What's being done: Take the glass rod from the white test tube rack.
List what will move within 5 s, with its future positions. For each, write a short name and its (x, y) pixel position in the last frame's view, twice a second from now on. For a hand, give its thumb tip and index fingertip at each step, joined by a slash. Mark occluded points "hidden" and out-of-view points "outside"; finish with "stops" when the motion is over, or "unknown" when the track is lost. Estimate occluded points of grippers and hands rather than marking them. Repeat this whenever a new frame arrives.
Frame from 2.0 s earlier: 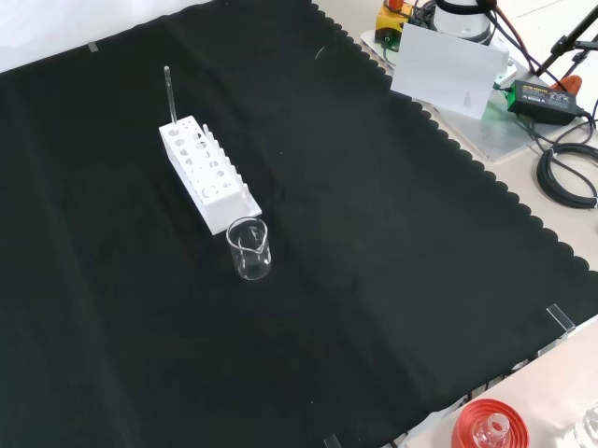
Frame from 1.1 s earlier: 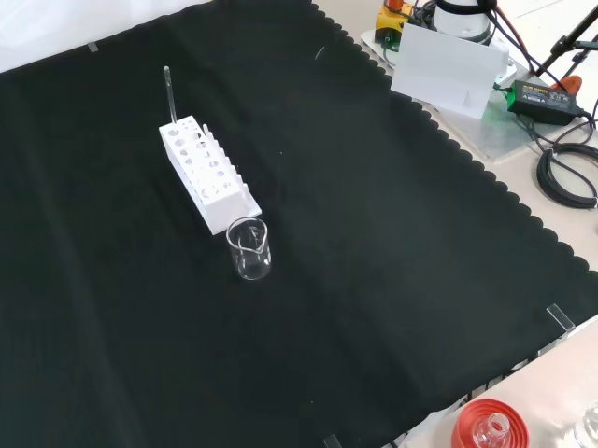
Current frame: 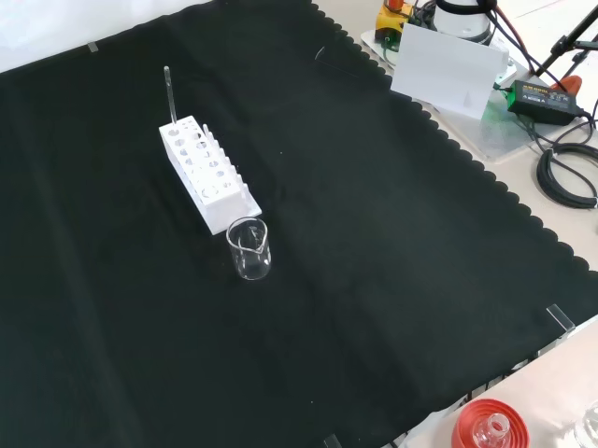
white and black robot hand: outside outside outside outside outside outside outside (159, 13)/(108, 4) (169, 33)/(120, 28) (180, 51)/(132, 50) (185, 59)/(140, 60)

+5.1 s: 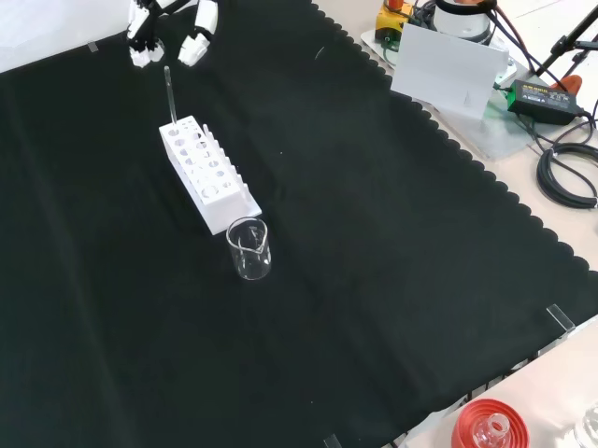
clear glass rod: (173, 118) (173, 118) (174, 118) (174, 118) (174, 118) (175, 117) (174, 111) (173, 95) (171, 77) (176, 54) (186, 40)
white and black robot hand: (186, 61)/(141, 63) (184, 68)/(141, 71) (186, 77)/(147, 80) (186, 80)/(154, 83) (184, 82)/(162, 86) (180, 84)/(167, 86) (181, 77)/(169, 79) (180, 59)/(168, 60) (180, 39)/(167, 40) outside outside

